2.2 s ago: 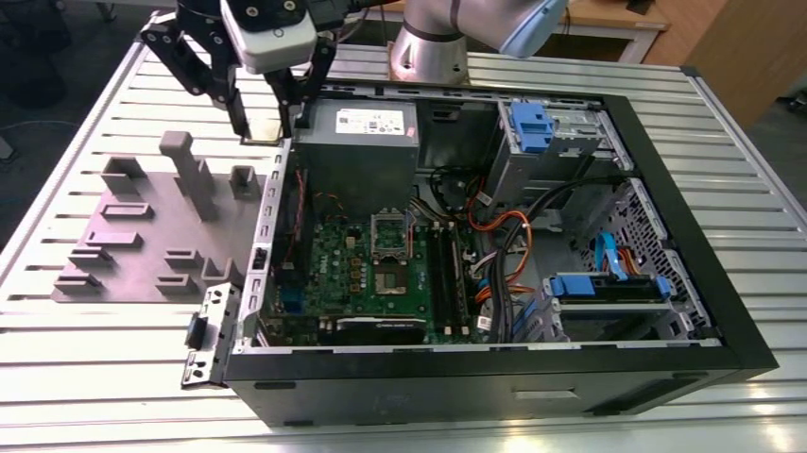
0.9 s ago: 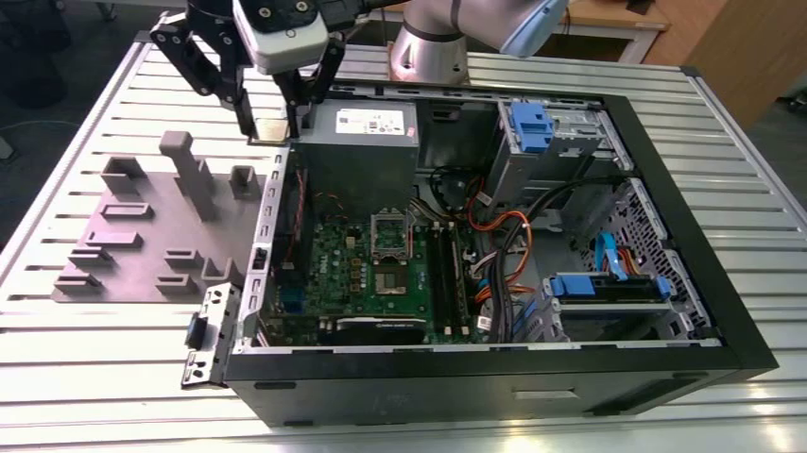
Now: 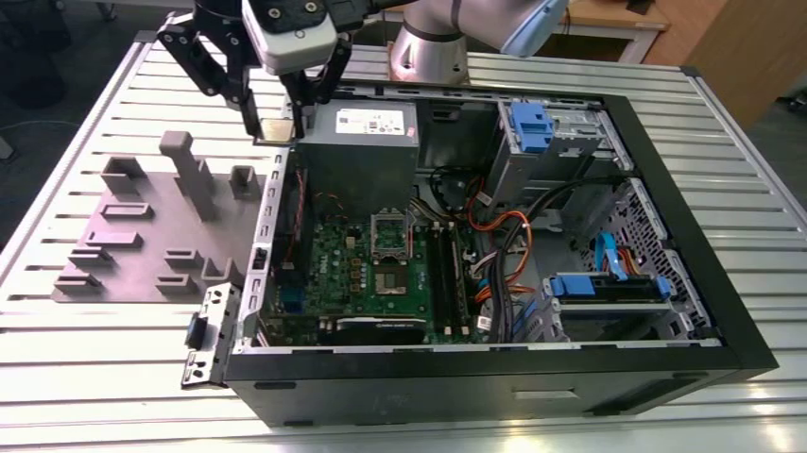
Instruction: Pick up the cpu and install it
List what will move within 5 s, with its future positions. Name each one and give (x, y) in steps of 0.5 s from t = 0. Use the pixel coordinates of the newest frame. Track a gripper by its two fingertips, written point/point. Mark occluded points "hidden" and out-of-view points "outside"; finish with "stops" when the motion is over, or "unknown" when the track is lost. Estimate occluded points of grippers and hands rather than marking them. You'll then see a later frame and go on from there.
square silver CPU chip: (275, 131) (277, 132) (280, 132) (282, 132) (285, 132) (287, 132) (289, 133) (291, 137) (293, 140) stops
gripper: (302, 137)/(260, 135) (304, 137)/(262, 135) (305, 137)/(264, 135) (307, 137)/(266, 135) (310, 137)/(268, 135) (313, 137)/(272, 135) (314, 139)/(273, 137) (315, 145)/(274, 143) (319, 146)/(278, 144) stops

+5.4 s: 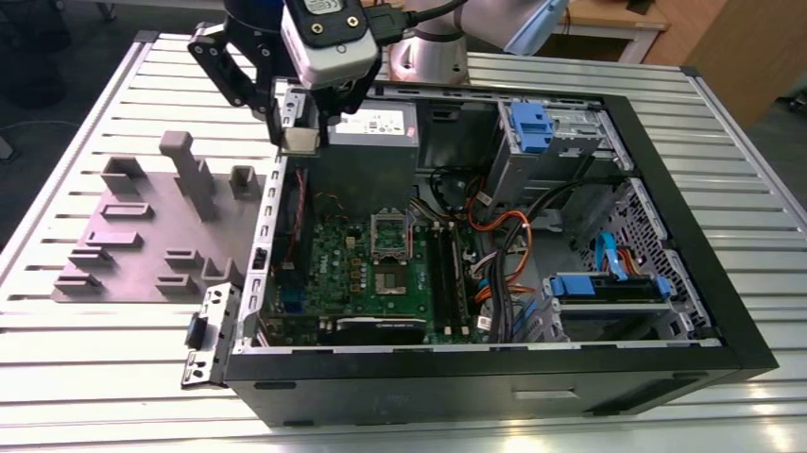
square silver CPU chip: (300, 141) (302, 141) (304, 141) (306, 141) (307, 141) (309, 141) (311, 141) stops
gripper: (326, 146)/(284, 144) (328, 146)/(287, 144) (331, 146)/(289, 144) (331, 146)/(290, 144) (333, 146)/(292, 144) (335, 146)/(293, 144) (336, 146)/(295, 144) stops

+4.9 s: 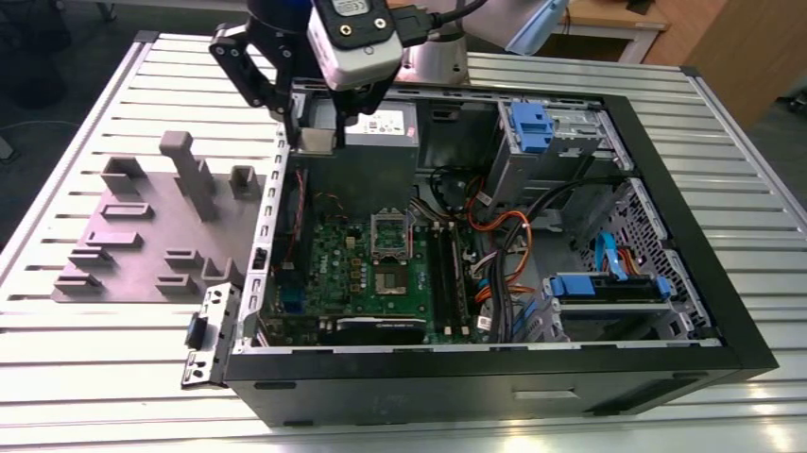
square silver CPU chip: (317, 141) (318, 141) (320, 142) (322, 142) (324, 142) (335, 143) (349, 144) (365, 145) (381, 147) (389, 148) (393, 148)
gripper: (341, 146)/(300, 144) (343, 146)/(302, 144) (345, 146)/(304, 145) (346, 146)/(305, 145) (349, 146)/(307, 145) (358, 147)/(317, 145) (373, 147)/(332, 145) (388, 148)/(348, 146) (403, 150)/(363, 148) (418, 151)/(378, 149) (422, 152)/(382, 150)

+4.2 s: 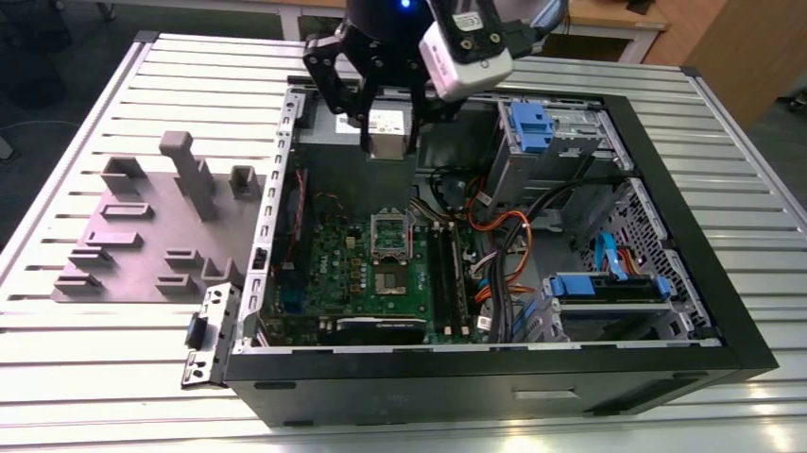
square silver CPU chip: (387, 147) (391, 148) (395, 149) (398, 149) (400, 151) (400, 152) stops

